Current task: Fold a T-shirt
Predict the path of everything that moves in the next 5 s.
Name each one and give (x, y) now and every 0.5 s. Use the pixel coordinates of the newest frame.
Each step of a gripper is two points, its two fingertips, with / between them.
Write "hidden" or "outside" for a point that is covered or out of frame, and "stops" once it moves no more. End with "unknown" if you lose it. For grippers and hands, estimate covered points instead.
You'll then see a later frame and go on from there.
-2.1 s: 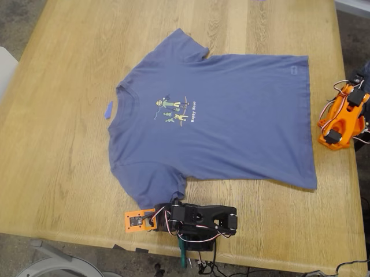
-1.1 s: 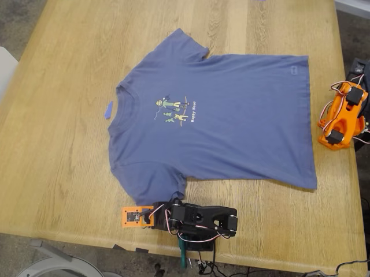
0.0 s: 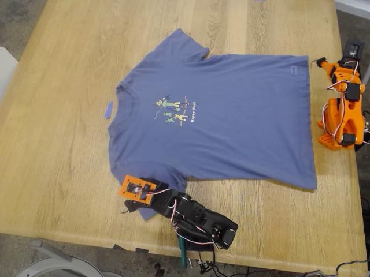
left gripper: (127, 205)/(135, 192) (125, 201)/(137, 184) (123, 197)/(140, 175) (121, 193)/(142, 167) (128, 179)/(147, 158) (130, 164)/(149, 148) (123, 157)/(143, 144) (117, 157)/(138, 144) (111, 155)/(132, 144) (106, 151)/(128, 142) (104, 151)/(123, 143)
right gripper: (319, 61)/(338, 64) (312, 74)/(328, 70) (306, 87)/(318, 76) (300, 100)/(308, 83) (286, 118)/(285, 98) (267, 131)/(263, 111) (251, 137)/(247, 117) (244, 144)/(239, 125) (238, 146)/(233, 129) (233, 142)/(230, 126) (234, 140)/(232, 124)

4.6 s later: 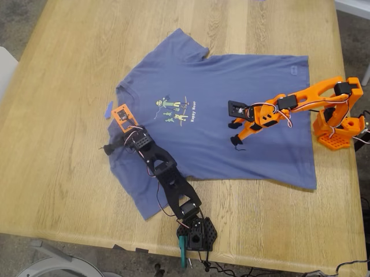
left gripper: (105, 151)/(127, 141) (104, 152)/(122, 143) (102, 153)/(117, 145) (102, 152)/(115, 146) (103, 151)/(115, 145) (105, 151)/(116, 145) (108, 149)/(116, 145) (110, 147)/(116, 144) (111, 147)/(116, 144) (112, 146)/(116, 144) (115, 145)/(119, 143)
right gripper: (232, 141)/(230, 126) (235, 139)/(232, 124) (237, 138)/(235, 122) (238, 137)/(235, 122) (236, 138)/(234, 124) (235, 139)/(233, 125) (235, 143)/(233, 129) (235, 147)/(233, 133) (233, 146)/(232, 133) (225, 148)/(225, 134) (223, 150)/(223, 137)

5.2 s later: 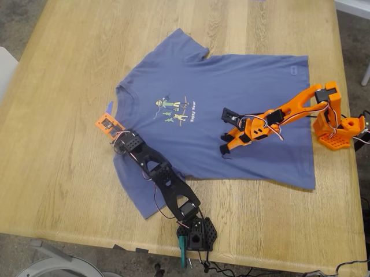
blue T-shirt: (210, 119) (211, 119) (211, 119) (213, 119) (215, 118) (218, 113) (222, 108) (226, 104) (230, 101) (233, 97) (236, 95)
left gripper: (116, 145)/(120, 143) (125, 142)/(129, 140) (135, 140)/(138, 138) (147, 134)/(151, 133) (161, 129)/(165, 128) (177, 125)/(181, 124) (196, 121)/(200, 121) (214, 117)/(218, 118) (231, 114)/(235, 115) (247, 115)/(251, 116) (261, 119)/(265, 121)
right gripper: (222, 151)/(223, 138) (219, 149)/(220, 139) (217, 146)/(217, 141) (215, 144)/(215, 140) (213, 143)/(213, 138) (212, 132)/(212, 128) (212, 119)/(212, 115) (218, 107)/(218, 104) (223, 96)/(223, 92) (227, 88)/(227, 85) (234, 84)/(234, 81)

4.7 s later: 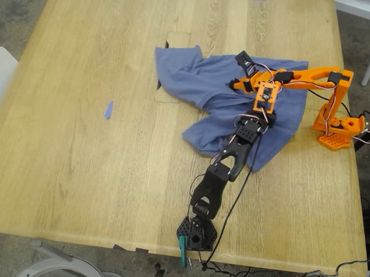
blue T-shirt: (234, 96) (237, 94) (239, 93) (239, 94) (240, 95) (240, 94) (239, 94) (238, 93) (237, 92) (232, 89) (228, 86)
left gripper: (253, 116)/(257, 118) (266, 121)/(270, 123) (274, 124)/(278, 127) (274, 126)/(278, 128) (275, 128)/(279, 131) (276, 126)/(280, 129) (277, 123)/(281, 126) (274, 121)/(278, 124) (268, 120)/(272, 123) (250, 110)/(254, 113) (236, 100)/(240, 102)
right gripper: (230, 86)/(230, 83) (237, 84)/(237, 80) (242, 81)/(242, 78) (245, 81)/(245, 77) (246, 80)/(246, 76) (246, 79)/(246, 76) (247, 79)/(247, 76) (247, 78)/(247, 75) (248, 77)/(248, 74) (251, 74)/(252, 70) (253, 67)/(254, 63)

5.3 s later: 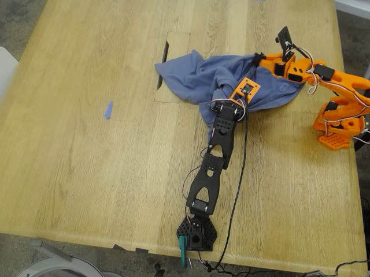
blue T-shirt: (228, 83) (229, 78) (228, 79) (233, 84) (241, 89) (246, 83) (250, 78) (258, 77) (269, 78) (281, 88) (291, 106)
left gripper: (231, 92)/(236, 94) (226, 83)/(232, 85) (221, 75)/(229, 78) (213, 73)/(224, 76) (205, 73)/(220, 76) (202, 67)/(220, 73) (202, 62)/(220, 70) (209, 61)/(228, 72) (222, 63)/(241, 77) (244, 73)/(263, 89) (264, 92)/(279, 111)
right gripper: (254, 60)/(255, 56) (254, 48)/(257, 43) (260, 38)/(263, 33) (268, 29)/(272, 24) (279, 21)/(283, 15) (288, 10)/(293, 5) (300, 2)/(304, 0) (317, 0)/(321, 0) (335, 0)/(340, 0) (345, 6)/(350, 2) (340, 19)/(345, 13)

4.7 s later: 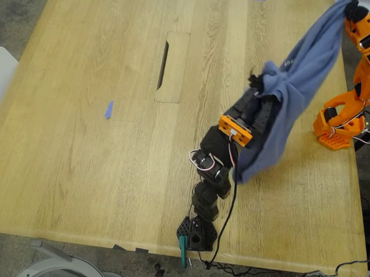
blue T-shirt: (287, 94) (294, 114) (292, 118) (286, 121) (274, 125) (262, 129) (252, 133) (245, 137) (241, 136) (237, 134) (232, 131)
left gripper: (256, 79)/(274, 96) (269, 101)/(283, 121) (262, 115)/(274, 134) (252, 123)/(263, 140) (240, 123)/(250, 136) (228, 123)/(236, 131) (215, 122)/(222, 127) (205, 120)/(212, 124) (197, 119)/(204, 121) (188, 115)/(196, 116) (179, 111)/(186, 112)
right gripper: (346, 10)/(351, 4) (336, 25)/(341, 19) (334, 33)/(337, 27) (327, 42)/(330, 35) (315, 52)/(317, 46) (303, 63)/(304, 56) (281, 70)/(282, 64) (262, 74)/(263, 68) (250, 77)/(251, 72) (239, 77)/(240, 73) (225, 73)/(227, 68)

